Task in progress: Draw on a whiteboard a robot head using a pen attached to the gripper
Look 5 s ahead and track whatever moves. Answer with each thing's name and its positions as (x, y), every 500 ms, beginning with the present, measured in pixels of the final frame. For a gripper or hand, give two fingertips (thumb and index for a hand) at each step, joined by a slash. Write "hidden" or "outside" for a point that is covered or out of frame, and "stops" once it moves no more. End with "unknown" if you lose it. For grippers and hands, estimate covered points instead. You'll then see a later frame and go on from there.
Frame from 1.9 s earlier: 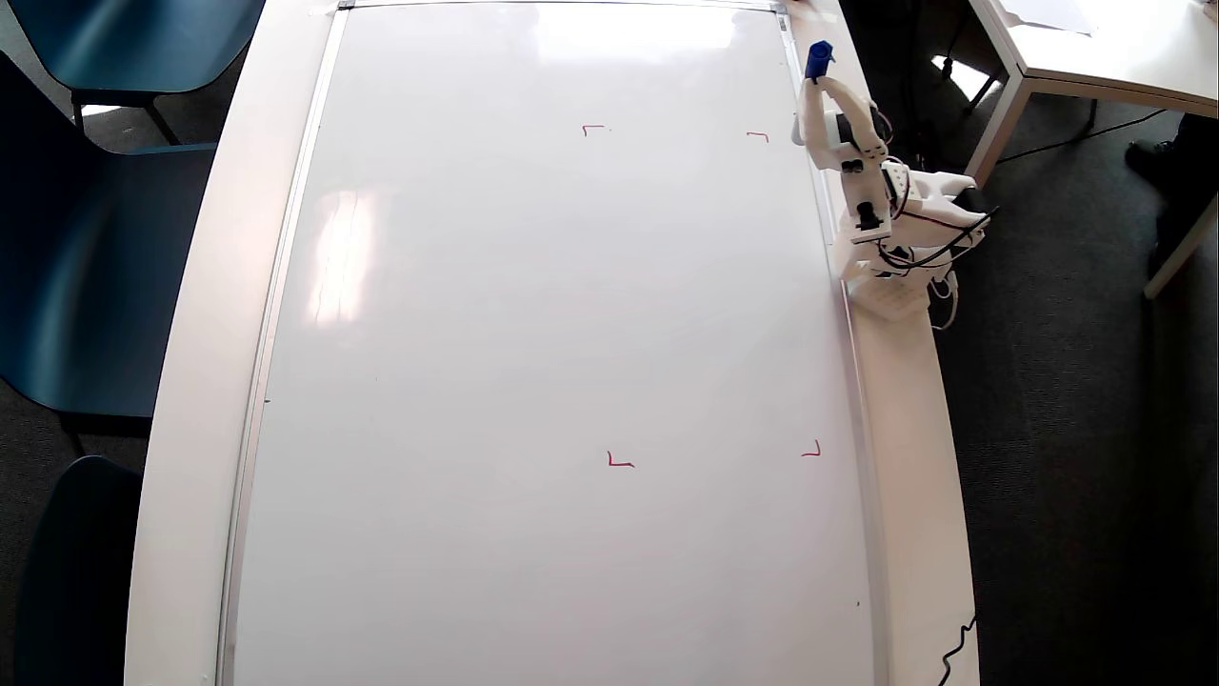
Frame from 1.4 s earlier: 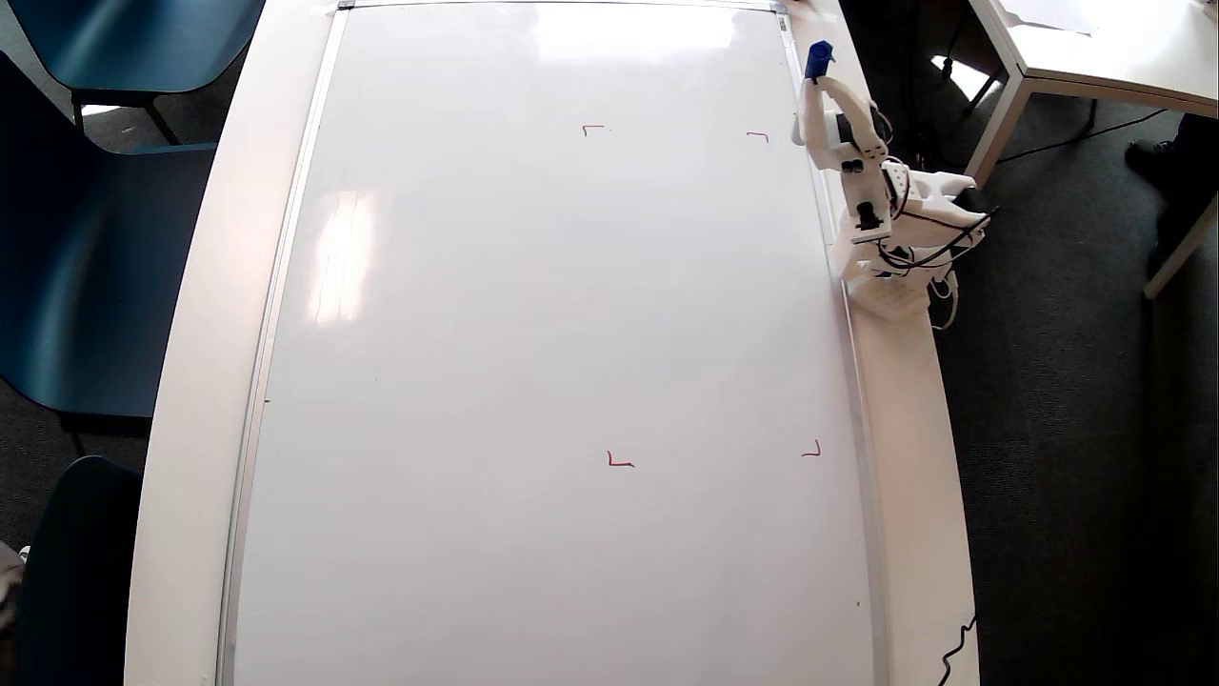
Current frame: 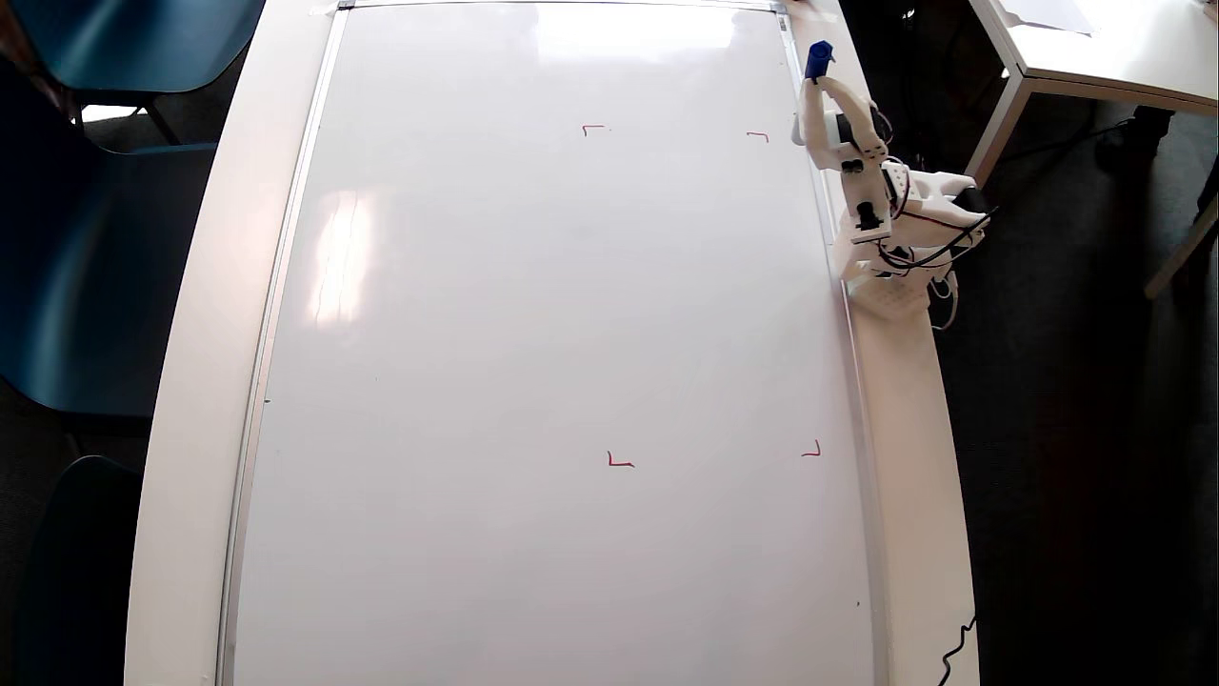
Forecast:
marker pen: (810, 101) (810, 101) (810, 101) (810, 101) (810, 101) (810, 101) (810, 101) (810, 102) (810, 103) (810, 103) (848, 76)
human hand: outside outside (36, 69)/(67, 32) (467, 71)/(497, 49) (811, 69)/(841, 62) outside outside outside outside outside outside
gripper: (827, 86)/(827, 84) (827, 86)/(827, 84) (827, 86)/(827, 84) (827, 86)/(827, 84) (827, 86)/(827, 84) (829, 85)/(829, 83) (829, 85)/(829, 83) (828, 86)/(828, 84) (830, 90)/(830, 88) (830, 90)/(830, 88) (882, 57)/(882, 55)

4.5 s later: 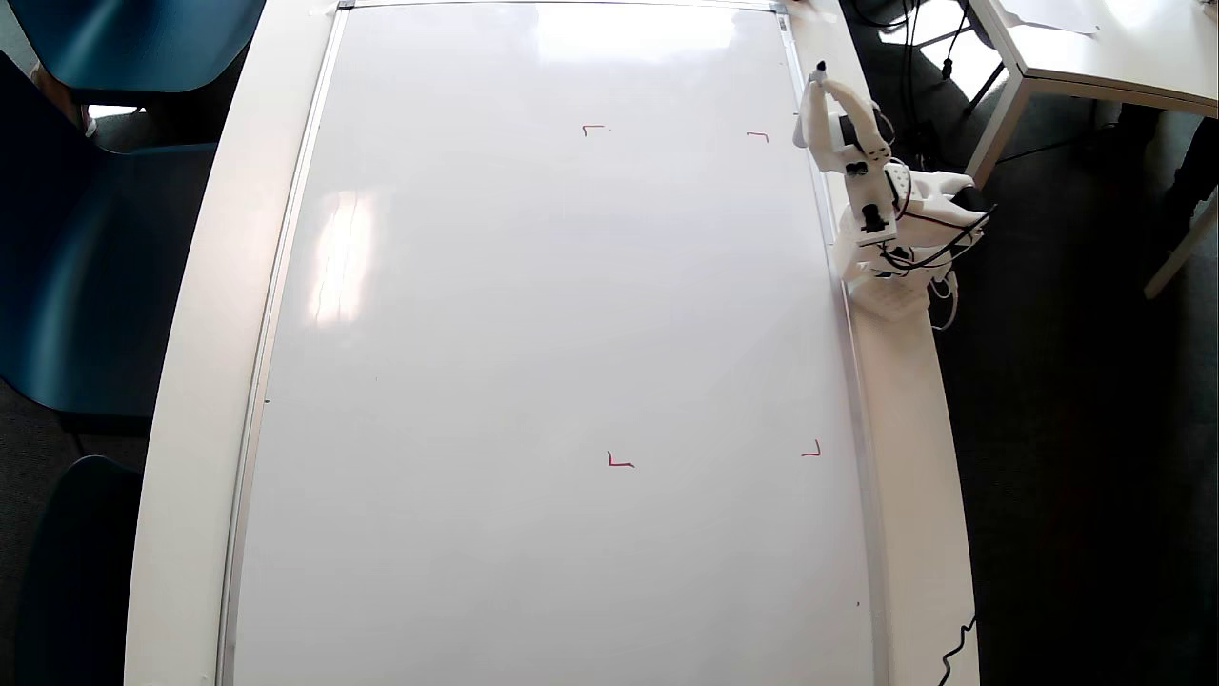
marker pen: (810, 103) (848, 76) (756, 108) (751, 153) (795, 204) (808, 247) (805, 290) (775, 297) (768, 314) (779, 328) (744, 331)
gripper: (830, 90)/(830, 88) (882, 57)/(882, 55) (749, 87)/(745, 67) (666, 188)/(658, 168) (758, 239)/(744, 223) (791, 286)/(776, 274) (797, 325)/(781, 315) (767, 332)/(751, 321) (766, 342)/(750, 332) (775, 357)/(759, 348) (713, 381)/(697, 370)

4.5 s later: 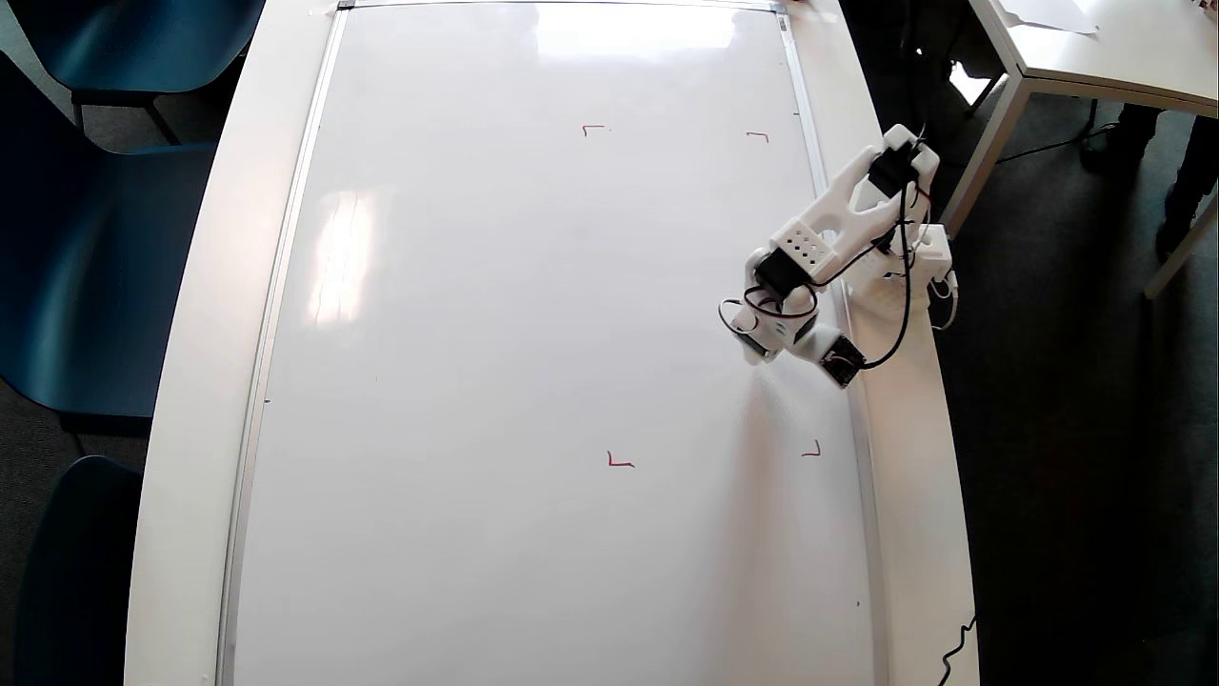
marker pen: (779, 328) (744, 331) (708, 334) (672, 337) (672, 339) (699, 330) (747, 319) (765, 289) (760, 244) (755, 200) (744, 175)
gripper: (775, 357)/(759, 348) (713, 381)/(697, 370) (658, 380)/(641, 369) (657, 378)/(641, 367) (658, 380)/(643, 369) (693, 370)/(678, 359) (755, 353)/(741, 342) (779, 347)/(765, 336) (749, 298)/(741, 285) (735, 241)/(735, 228) (714, 200)/(716, 187)

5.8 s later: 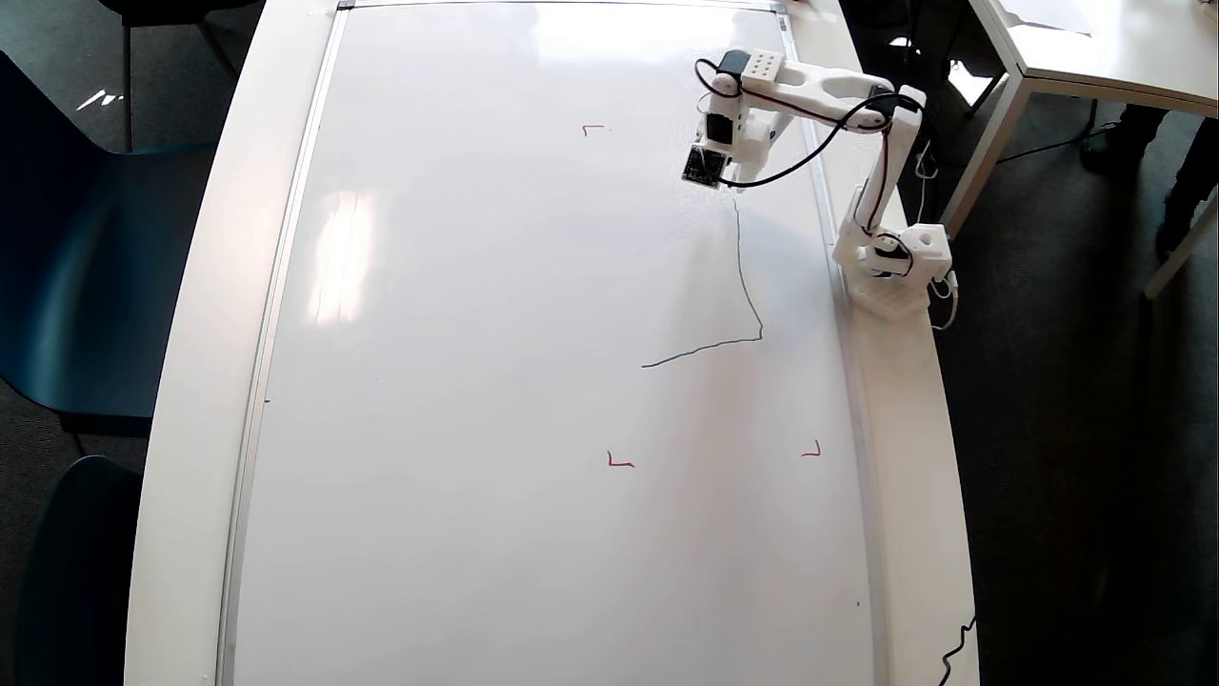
marker pen: (756, 152) (768, 160) (766, 160) (737, 160) (688, 171) (653, 189) (659, 236) (670, 299) (682, 332) (693, 300) (710, 289)
gripper: (721, 194)/(724, 182) (745, 206)/(749, 194) (732, 200)/(735, 188) (697, 207)/(699, 194) (648, 219)/(648, 205) (624, 246)/(622, 232) (639, 290)/(635, 275) (658, 347)/(651, 331) (670, 381)/(661, 366) (658, 346)/(650, 330) (697, 335)/(689, 320)

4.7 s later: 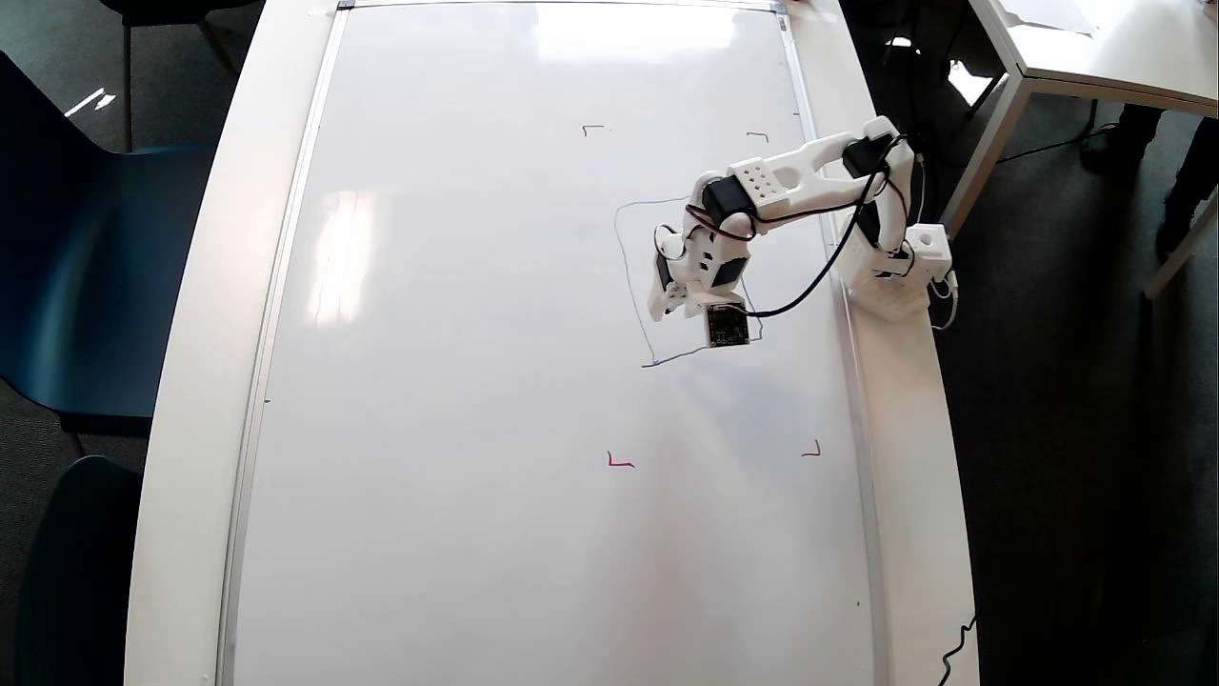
marker pen: (701, 278) (716, 295) (708, 303) (699, 311) (709, 296) (713, 283) (707, 288) (708, 295) (700, 269) (699, 217) (699, 203)
gripper: (670, 332)/(662, 316) (699, 339)/(690, 324) (689, 351)/(680, 336) (683, 356)/(674, 341) (703, 346)/(695, 331) (697, 322)/(690, 307) (683, 330)/(675, 315) (695, 353)/(686, 339) (674, 320)/(662, 296) (669, 255)/(666, 232) (667, 239)/(665, 217)

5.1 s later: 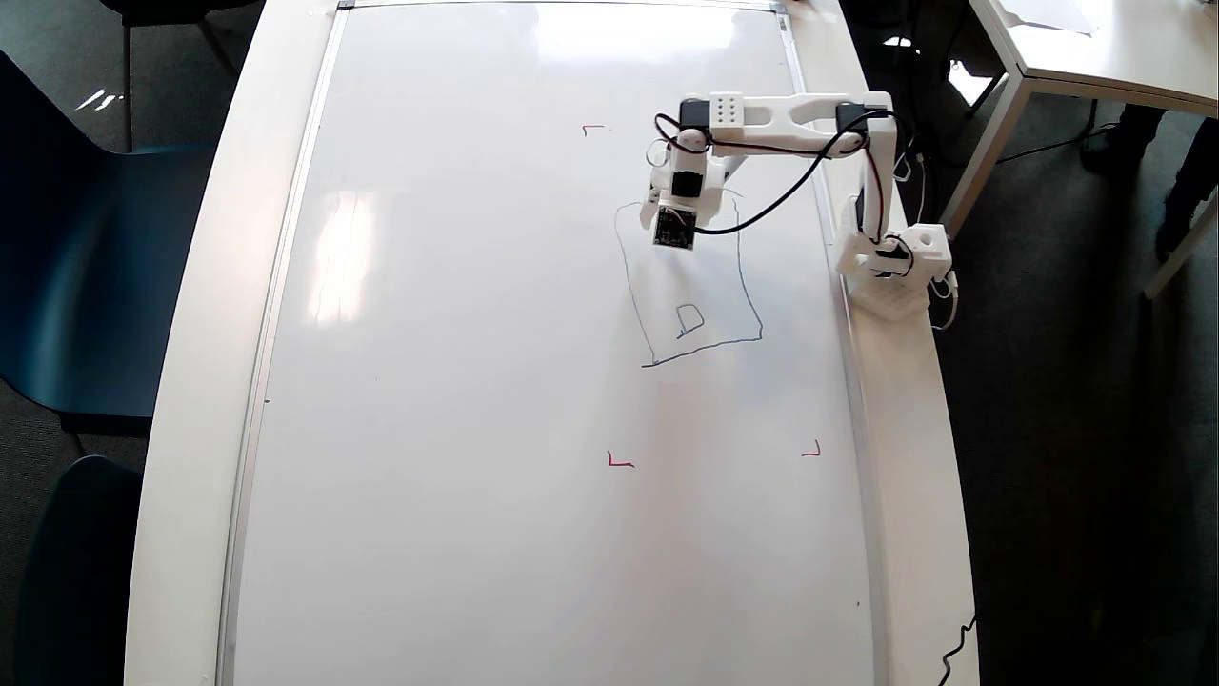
marker pen: (699, 202) (693, 206) (689, 232) (709, 236) (718, 206) (710, 203) (709, 202) (709, 203) (710, 204) (729, 196) (750, 229)
gripper: (666, 240)/(665, 217) (658, 247)/(657, 226) (654, 276)/(650, 254) (685, 285)/(681, 262) (687, 253)/(686, 232) (673, 246)/(673, 224) (665, 245)/(665, 223) (673, 253)/(673, 232) (672, 246)/(671, 224) (695, 240)/(691, 218) (728, 273)/(720, 251)

